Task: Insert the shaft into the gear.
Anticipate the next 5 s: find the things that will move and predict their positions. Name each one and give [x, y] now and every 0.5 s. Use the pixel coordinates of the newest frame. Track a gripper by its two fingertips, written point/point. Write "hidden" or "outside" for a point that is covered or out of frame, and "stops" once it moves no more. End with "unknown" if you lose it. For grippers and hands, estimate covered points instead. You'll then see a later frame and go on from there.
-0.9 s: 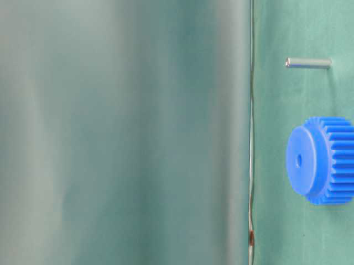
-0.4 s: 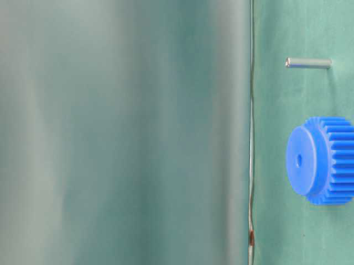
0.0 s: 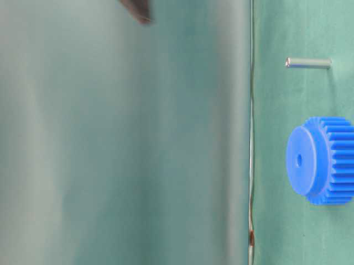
silver metal shaft: [309, 63] [309, 63] [309, 63] [284, 63] [259, 63] [234, 62] [237, 80] [249, 155] [266, 160] [286, 160] [306, 160]
black robot gripper: [149, 21]/[144, 23] [268, 59]/[245, 63] [304, 64]/[278, 67] [277, 63]/[258, 66] [249, 63]/[237, 66] [222, 62]/[216, 65] [223, 81]/[218, 84] [236, 156]/[230, 159] [252, 161]/[247, 163] [273, 162]/[267, 163] [292, 162]/[286, 163]

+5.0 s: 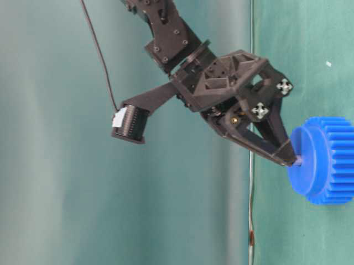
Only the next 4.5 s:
silver metal shaft: [305, 160] [312, 161] stops
black robot gripper: [292, 162]/[286, 163] [299, 163]/[293, 165] [300, 164]/[281, 161] [259, 157]/[240, 155] [200, 129]/[184, 129] [149, 53]/[141, 63] [126, 8]/[121, 11] [124, 1]/[118, 2] [125, 1]/[120, 3] [127, 2]/[121, 4]

